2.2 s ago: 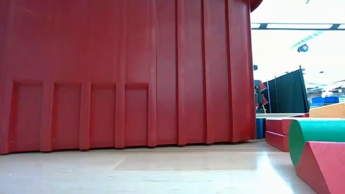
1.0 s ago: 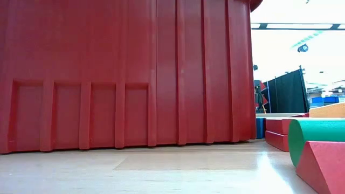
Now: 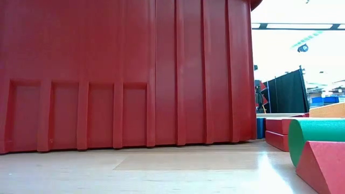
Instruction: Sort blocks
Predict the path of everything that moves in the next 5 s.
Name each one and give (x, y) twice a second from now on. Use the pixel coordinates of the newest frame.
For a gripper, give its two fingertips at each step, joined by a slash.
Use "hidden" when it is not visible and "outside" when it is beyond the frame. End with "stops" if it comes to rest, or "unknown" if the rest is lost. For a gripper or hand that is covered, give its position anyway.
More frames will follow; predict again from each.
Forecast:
red plastic bin: (126, 70) (126, 70) (123, 70) (122, 70) (121, 70) (118, 59) (116, 48) (116, 44) (115, 43) (114, 49) (112, 55)

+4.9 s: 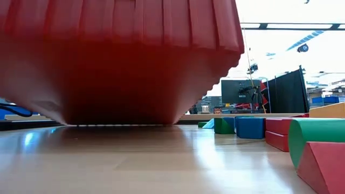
red plastic bin: (113, 54) (113, 62) (116, 71) (116, 71) (116, 71) (116, 71) (116, 71) (116, 71) (118, 71) (120, 70) (122, 70)

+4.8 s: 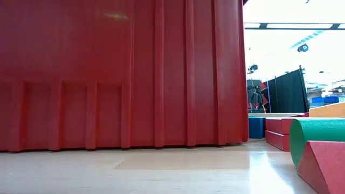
yellow block: hidden hidden hidden hidden hidden hidden hidden hidden hidden (242, 24) (246, 43)
black robot gripper: outside outside outside outside outside outside outside outside outside (233, 16)/(243, 15) (237, 35)/(247, 34)

